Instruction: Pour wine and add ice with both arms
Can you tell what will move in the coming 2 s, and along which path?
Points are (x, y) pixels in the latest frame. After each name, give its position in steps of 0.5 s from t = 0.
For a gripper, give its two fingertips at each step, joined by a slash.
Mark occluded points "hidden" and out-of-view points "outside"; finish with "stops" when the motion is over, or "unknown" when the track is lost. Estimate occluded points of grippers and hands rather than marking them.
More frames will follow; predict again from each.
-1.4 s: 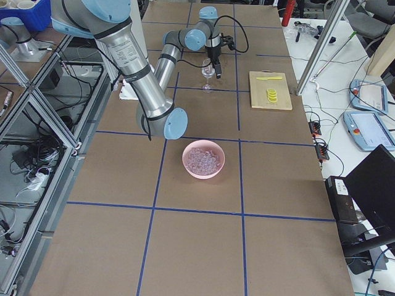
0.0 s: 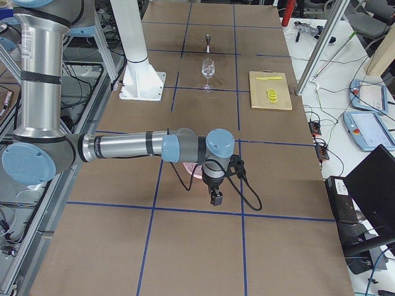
robot's right gripper: (205, 183)/(212, 203) (193, 196)/(196, 218) (189, 201)/(190, 224) (194, 197)/(195, 220) (201, 193)/(204, 214)

